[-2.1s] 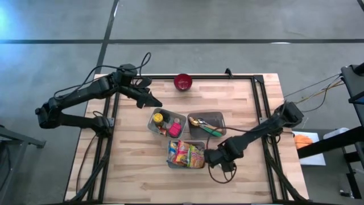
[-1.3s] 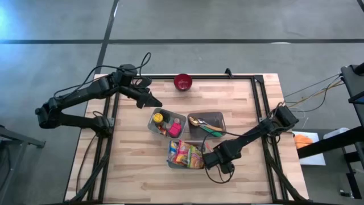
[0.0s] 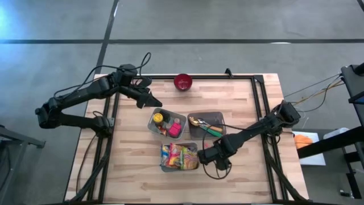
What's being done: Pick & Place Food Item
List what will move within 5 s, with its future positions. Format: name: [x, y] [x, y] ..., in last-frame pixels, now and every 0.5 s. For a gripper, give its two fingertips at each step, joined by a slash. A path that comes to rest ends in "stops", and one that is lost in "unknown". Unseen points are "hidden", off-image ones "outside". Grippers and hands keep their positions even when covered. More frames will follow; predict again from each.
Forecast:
gray bin of snack packets: [179, 157] [179, 157] [179, 157] [179, 157] [173, 157] [168, 157] stops
spoon with red-orange handle: [212, 156] [212, 156] [212, 156] [212, 156] [212, 156] [212, 156] hidden hidden hidden hidden [206, 132]
robot's right gripper: [216, 154]/[205, 157] [222, 157]/[212, 161] [222, 159]/[213, 162] [217, 162]/[216, 162] [211, 163]/[211, 163] [206, 166]/[205, 166] [198, 160]/[198, 160] [195, 150]/[195, 150] [195, 139]/[195, 139] [198, 133]/[198, 133] [200, 131]/[200, 131]

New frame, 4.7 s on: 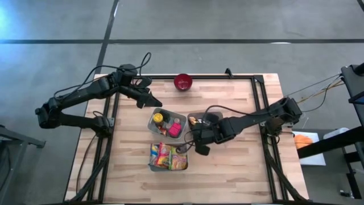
robot's right gripper: [199, 133]/[199, 133] [201, 130]/[201, 130] [204, 127]/[204, 127] [203, 125]/[203, 125] [201, 126]/[201, 126] [200, 127]/[200, 127] [201, 130]/[201, 127] [199, 133]/[201, 122] [204, 127]/[204, 119] [209, 125]/[209, 125] [212, 132]/[212, 132]

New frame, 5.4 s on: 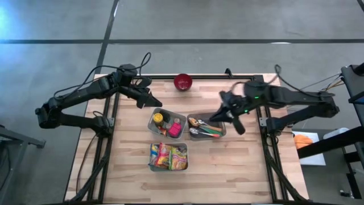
robot's left gripper: [162, 105]/[162, 106] [162, 103]/[162, 105] [159, 109]/[156, 113] [143, 113]/[141, 118] [148, 121]/[147, 126] stops
robot's right gripper: [209, 122]/[208, 122] [222, 105]/[222, 104] [231, 117]/[230, 116] [237, 120]/[237, 119] [231, 117]/[231, 117] [228, 120]/[228, 119] [230, 124]/[229, 124] stops

